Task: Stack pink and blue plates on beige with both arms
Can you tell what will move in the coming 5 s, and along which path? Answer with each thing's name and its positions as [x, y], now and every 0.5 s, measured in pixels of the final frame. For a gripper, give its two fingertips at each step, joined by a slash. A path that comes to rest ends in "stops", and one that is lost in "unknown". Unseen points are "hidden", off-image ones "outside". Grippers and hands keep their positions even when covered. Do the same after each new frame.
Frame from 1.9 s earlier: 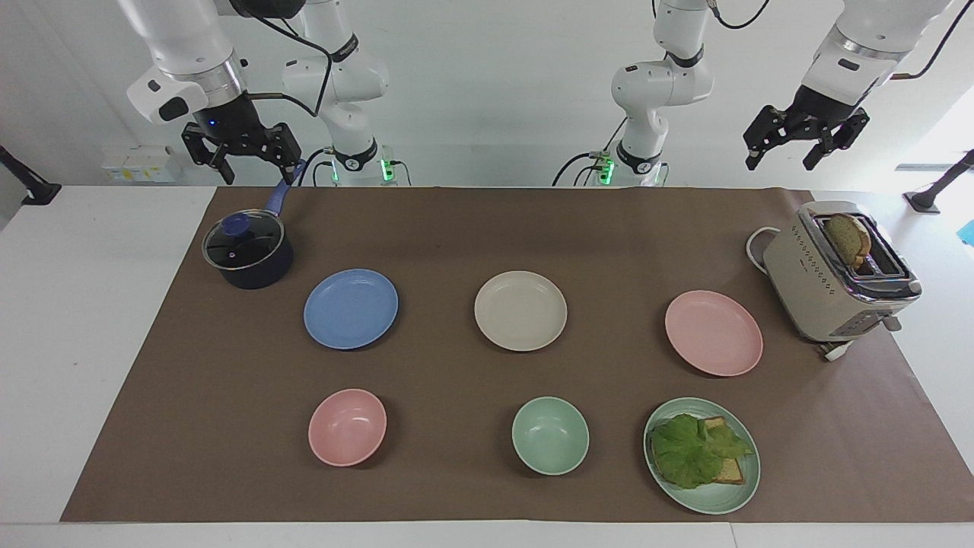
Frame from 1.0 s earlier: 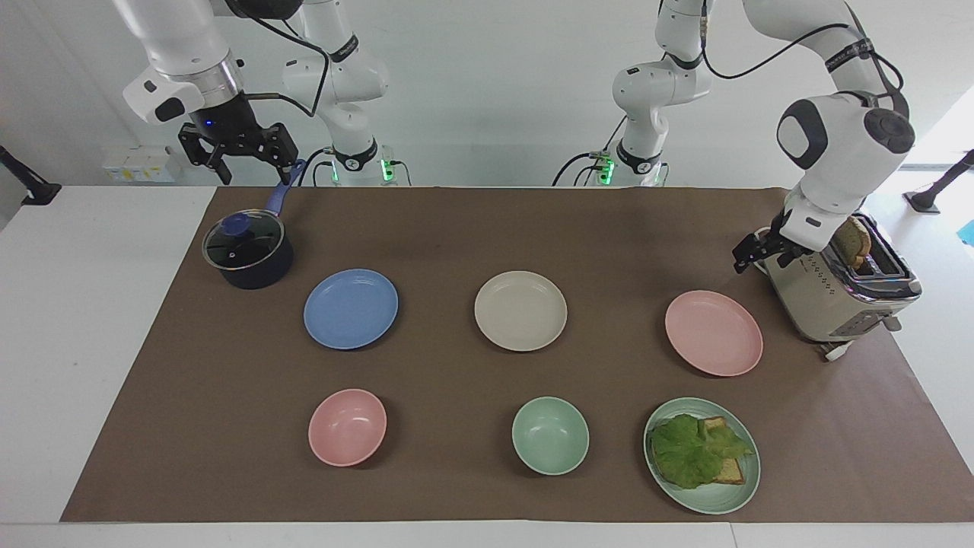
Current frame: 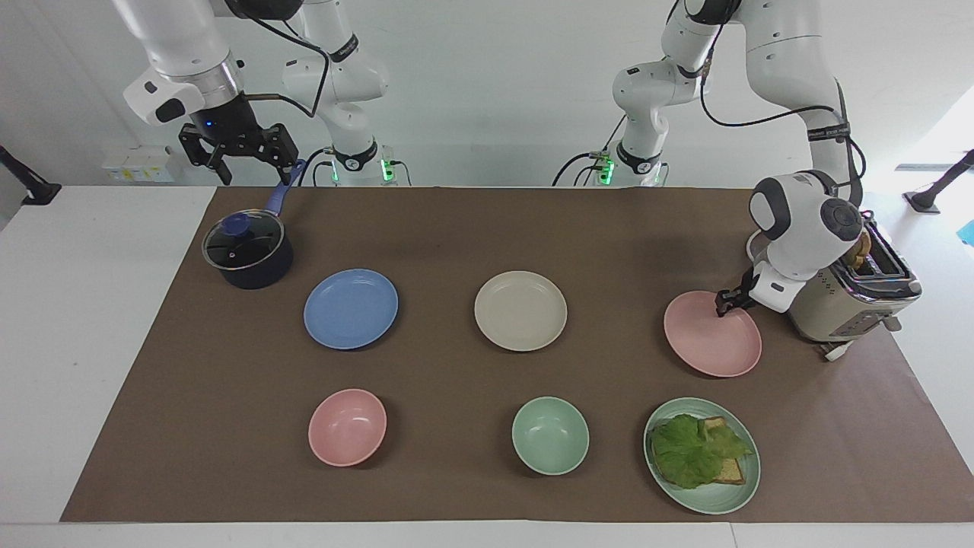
pink plate: [712, 333] [704, 321] [696, 307] [616, 296] [542, 294] [526, 304] stops
robot's left gripper: [721, 314]/[740, 310] [735, 308]/[739, 308] [738, 291]/[740, 290] [666, 287]/[669, 287] [584, 284]/[586, 284] [564, 297]/[566, 297] [555, 299]/[569, 299] [568, 289]/[603, 287] [679, 270]/[719, 263] [737, 242]/[786, 235] [757, 195]/[810, 191]
robot's right gripper: [230, 181]/[285, 181] [230, 181]/[285, 181] [230, 181]/[285, 181] [230, 181]/[285, 181] [230, 181]/[285, 181] [230, 181]/[285, 181] [230, 181]/[285, 181] [230, 181]/[285, 182] [230, 189]/[285, 189] [250, 238]/[303, 235] [281, 293]/[327, 286]

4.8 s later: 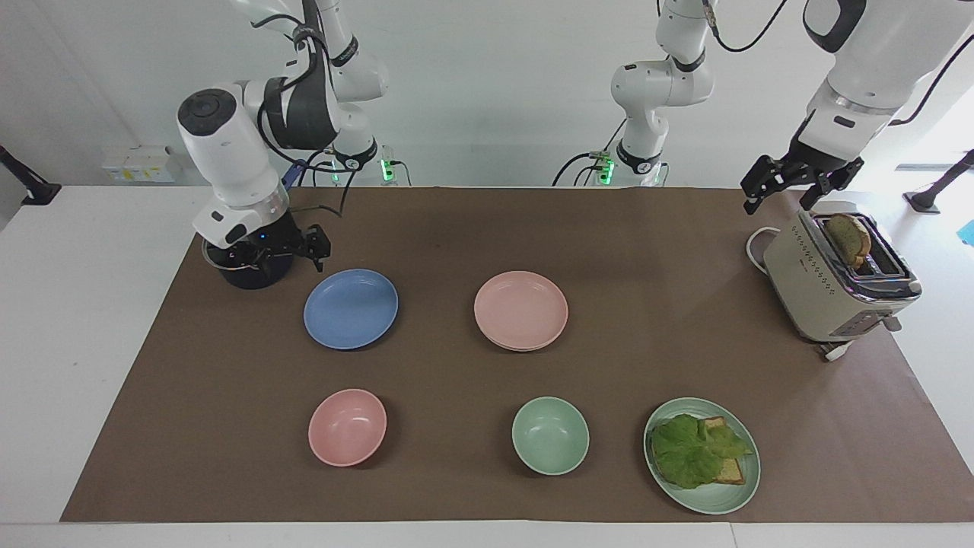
blue plate: [350, 307] [350, 307] [350, 307] [350, 307] [351, 306] [352, 291] [378, 273] [444, 266] [507, 270] [520, 288] [522, 296]
robot's left gripper: [752, 209]/[804, 204] [757, 190]/[809, 186] stops
robot's right gripper: [269, 274]/[318, 269] [277, 301]/[321, 294] [290, 320]/[330, 313] [306, 320]/[318, 318] [307, 315]/[312, 314] [303, 292]/[306, 292] [327, 273]/[330, 272] [395, 264]/[398, 264] [467, 266]/[470, 266] [476, 291]/[479, 290] [478, 297]/[481, 296]

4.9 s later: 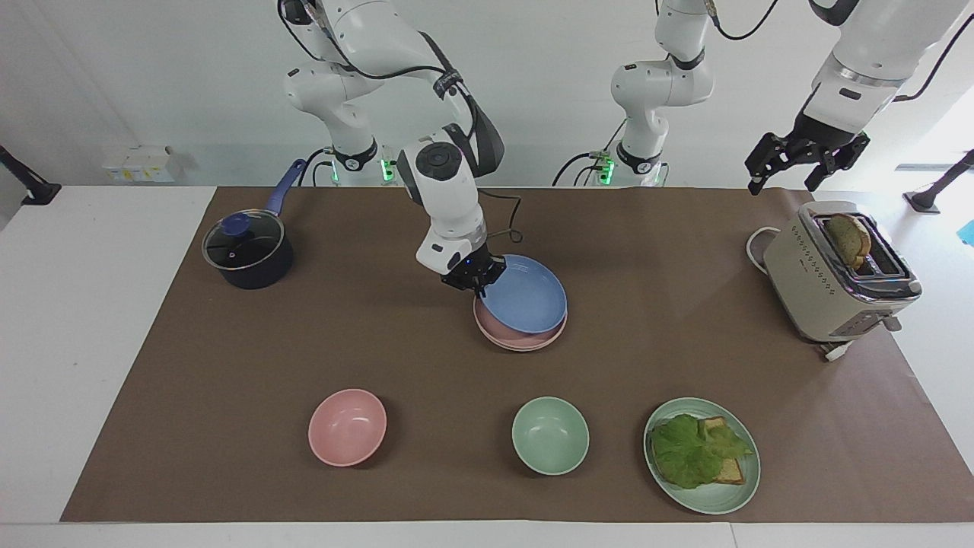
robot's right gripper: [478, 296]/[481, 295] [466, 302]/[486, 298] [421, 311]/[466, 303] [343, 285]/[392, 282] [309, 255]/[360, 254] [278, 232]/[331, 232] [249, 194]/[303, 194] [218, 189]/[271, 190] [212, 185]/[267, 185] [210, 177]/[268, 176] [212, 173]/[269, 173]

